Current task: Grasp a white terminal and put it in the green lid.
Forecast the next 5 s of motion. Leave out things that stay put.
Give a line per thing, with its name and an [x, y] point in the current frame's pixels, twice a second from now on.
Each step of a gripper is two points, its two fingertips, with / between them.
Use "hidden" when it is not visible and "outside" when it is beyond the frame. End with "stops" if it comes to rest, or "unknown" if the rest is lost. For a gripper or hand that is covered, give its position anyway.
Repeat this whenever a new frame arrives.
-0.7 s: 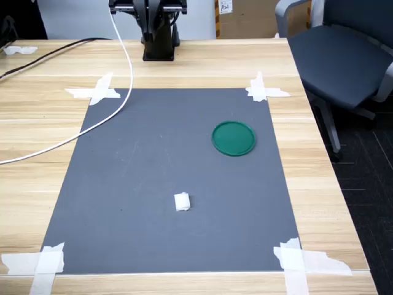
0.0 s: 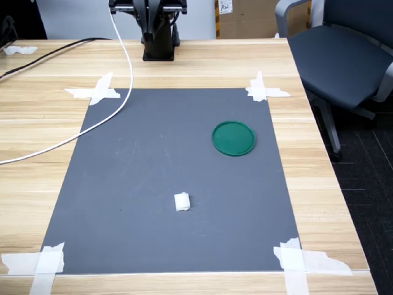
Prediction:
white terminal block: [182, 202] [182, 202] [182, 202] [182, 202] [182, 202] [182, 202] [182, 202] [182, 202] [182, 202] [185, 188] [187, 175]
gripper: [152, 41]/[152, 41] [150, 34]/[150, 34] [140, 43]/[140, 43] [133, 80]/[133, 80] [156, 122]/[152, 124] [167, 143]/[136, 161] [177, 158]/[152, 180] [183, 174]/[164, 198] [185, 187]/[167, 211] [187, 190]/[175, 208] [188, 176]/[174, 193]

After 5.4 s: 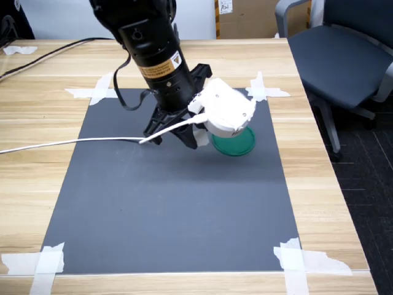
white terminal block: [200, 137] [207, 120] [238, 114] [233, 130] [232, 135] stops
gripper: [203, 129]/[191, 146] [207, 113]/[199, 128] [236, 107]/[233, 121] [232, 121]/[229, 136] [233, 122]/[228, 140] [244, 117]/[238, 129] [218, 76]/[217, 76] [158, 27]/[158, 27] [157, 37]/[157, 37] [163, 40]/[163, 40] [165, 50]/[165, 50]

